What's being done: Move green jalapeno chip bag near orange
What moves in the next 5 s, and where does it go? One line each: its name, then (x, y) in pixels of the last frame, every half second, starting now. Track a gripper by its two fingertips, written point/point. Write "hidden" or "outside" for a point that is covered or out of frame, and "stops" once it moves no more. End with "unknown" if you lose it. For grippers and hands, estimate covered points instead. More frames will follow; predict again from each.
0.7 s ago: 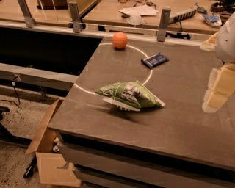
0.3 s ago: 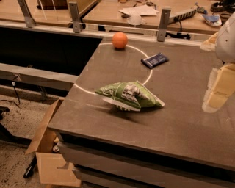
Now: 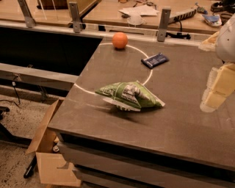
green jalapeno chip bag: (130, 96) (130, 96) (130, 96) (130, 96) (130, 96) (130, 96) (127, 93) (131, 82) (147, 57) (152, 53) (170, 41)
robot gripper: (206, 109)/(200, 47) (185, 111)/(190, 53) (163, 113)/(174, 58) (154, 114)/(166, 60) (144, 117)/(154, 65) (134, 118)/(141, 75) (129, 105)/(134, 80) (132, 86)/(138, 71) (148, 58)/(156, 47) (153, 54)/(161, 44) (169, 43)/(176, 34)

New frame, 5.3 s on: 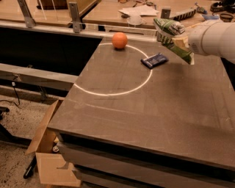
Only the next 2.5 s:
green jalapeno chip bag: (174, 39) (168, 37) (163, 38) (158, 40) (155, 44) (155, 44)
robot gripper: (173, 39)/(180, 32) (167, 37)/(174, 30) (161, 38)/(168, 31) (155, 39)/(162, 33) (145, 47)/(163, 30) (151, 49)/(170, 32)

